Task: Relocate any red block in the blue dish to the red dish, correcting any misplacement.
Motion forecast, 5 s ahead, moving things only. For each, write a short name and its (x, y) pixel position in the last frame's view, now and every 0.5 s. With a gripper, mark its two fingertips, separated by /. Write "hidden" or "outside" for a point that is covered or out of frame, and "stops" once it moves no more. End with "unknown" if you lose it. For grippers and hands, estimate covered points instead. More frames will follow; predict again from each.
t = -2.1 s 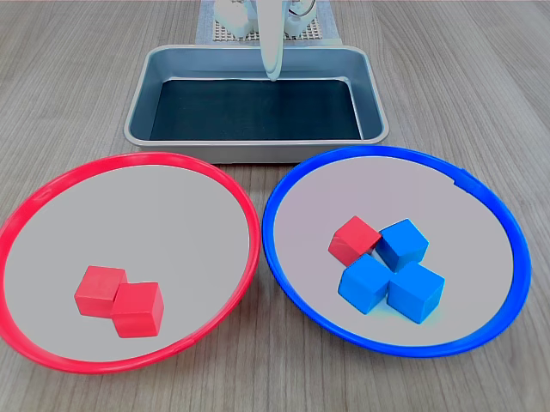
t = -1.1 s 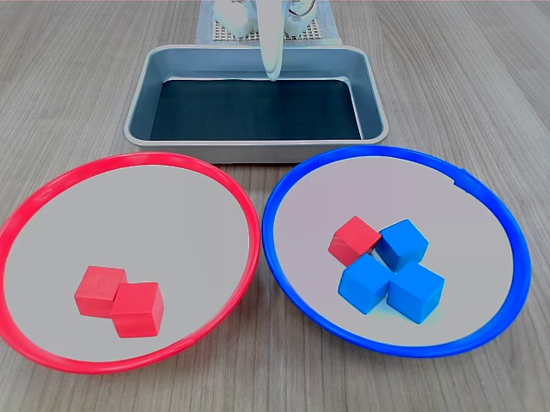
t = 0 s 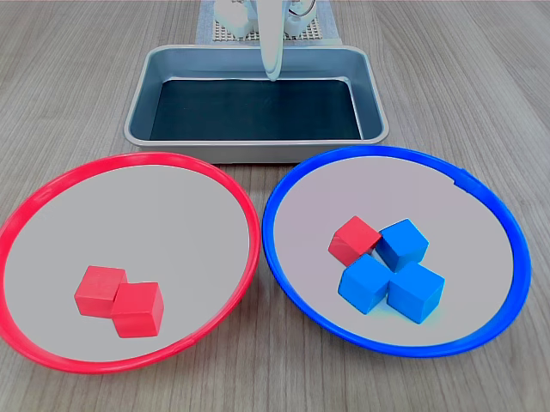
blue cube: (401, 245) (401, 245) (401, 245) (401, 245) (401, 245) (401, 245) (401, 245) (402, 247) (407, 253) (408, 257) (408, 257)
white robot gripper: (273, 78)/(271, 70) (266, 44)/(270, 35) (278, 84)/(301, 75) (297, 203)/(333, 194) (324, 213)/(377, 209) (329, 216)/(380, 208) (321, 235)/(375, 213) (318, 251)/(378, 223) (328, 255)/(387, 226) (330, 256)/(384, 230) (325, 253)/(376, 231)

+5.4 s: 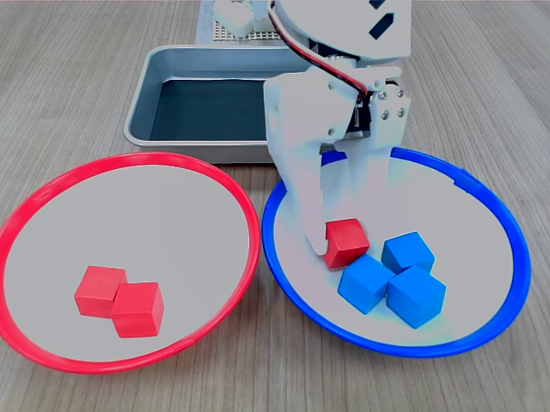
red cube: (345, 243) (330, 189) (205, 156) (131, 167) (133, 215) (143, 250) (150, 254) stops
white robot gripper: (321, 250)/(369, 231) (300, 198)/(359, 194) (180, 160)/(233, 169) (111, 159)/(157, 181) (117, 205)/(158, 229) (127, 238)/(167, 262) (123, 227)/(177, 248) (128, 152)/(173, 160) (228, 67)/(238, 60) (277, 60)/(278, 50) (272, 67)/(271, 58)

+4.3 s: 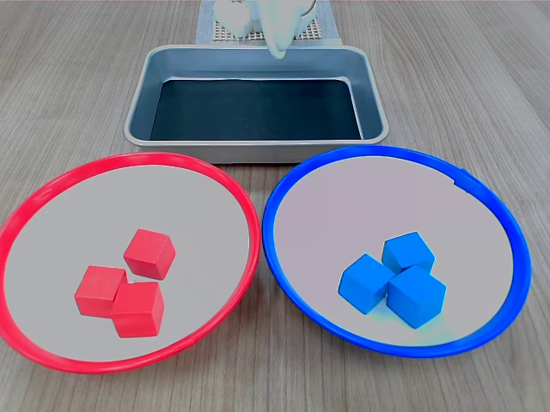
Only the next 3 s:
white robot gripper: (279, 58)/(283, 47) (272, 64)/(272, 55) (272, 72)/(269, 64) (272, 81)/(270, 73) stops

